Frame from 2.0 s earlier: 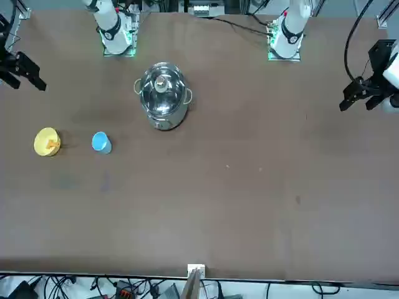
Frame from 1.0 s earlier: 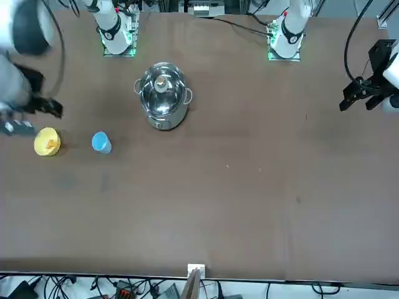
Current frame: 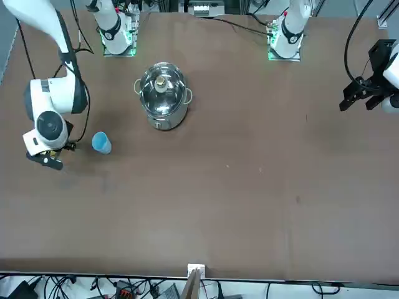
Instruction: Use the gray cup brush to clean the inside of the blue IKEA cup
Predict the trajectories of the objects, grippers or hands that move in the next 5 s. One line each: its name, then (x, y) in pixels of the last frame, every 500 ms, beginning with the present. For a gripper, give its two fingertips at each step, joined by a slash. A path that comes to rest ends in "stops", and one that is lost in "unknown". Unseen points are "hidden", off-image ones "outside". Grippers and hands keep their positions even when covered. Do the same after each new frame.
left gripper: (74, 148)/(57, 144) (71, 149)/(57, 144) (69, 148)/(55, 143) (67, 148)/(54, 142) (65, 147)/(54, 142) (64, 147)/(54, 142) (61, 146)/(55, 143) (60, 145)/(56, 143) (60, 145)/(56, 143) (56, 148)/(52, 146) (50, 150)/(46, 148)

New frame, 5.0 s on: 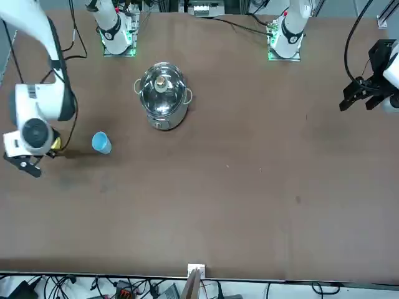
cup brush with orange part: hidden hidden (73, 138) (84, 137) (92, 137) (96, 136) (96, 138) (97, 141) (101, 141) (102, 138) (100, 136)
left gripper: (50, 150)/(46, 148) (53, 145)/(49, 145) (70, 136)/(67, 139) (81, 132)/(77, 135) (89, 132)/(86, 136) (94, 131)/(90, 134) (94, 133)/(91, 137) (95, 137)/(92, 141) (99, 137)/(96, 141) (101, 136)/(98, 140) (98, 135)/(95, 140)

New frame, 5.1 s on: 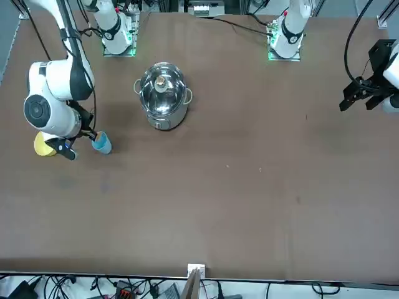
left gripper: (97, 135)/(94, 140) (97, 141)/(94, 145) (102, 144)/(99, 148) (101, 142)/(98, 147) (100, 140)/(97, 145) (100, 141)/(97, 145) (100, 144)/(97, 148) (101, 144)/(98, 148) (103, 144)/(100, 148) (101, 143)/(98, 148) (99, 145)/(95, 149)

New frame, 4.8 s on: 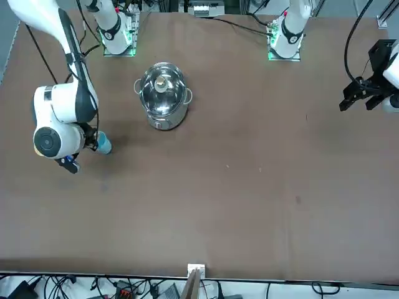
left gripper: (99, 143)/(95, 148) (99, 146)/(96, 150) (101, 148)/(98, 152) (106, 147)/(103, 151) (104, 145)/(101, 149) (100, 144)/(97, 148) (96, 147)/(93, 151) (84, 146)/(81, 150) (61, 145)/(57, 147) (55, 140)/(51, 141) (54, 140)/(49, 140)

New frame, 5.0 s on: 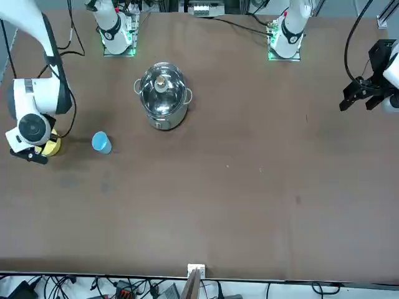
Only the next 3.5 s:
left gripper: (54, 140)/(49, 140) (55, 141)/(50, 141) (58, 143)/(50, 141) (64, 145)/(49, 141) (67, 147)/(49, 143) (61, 144)/(40, 139) (48, 128)/(24, 123) (41, 111)/(14, 108)

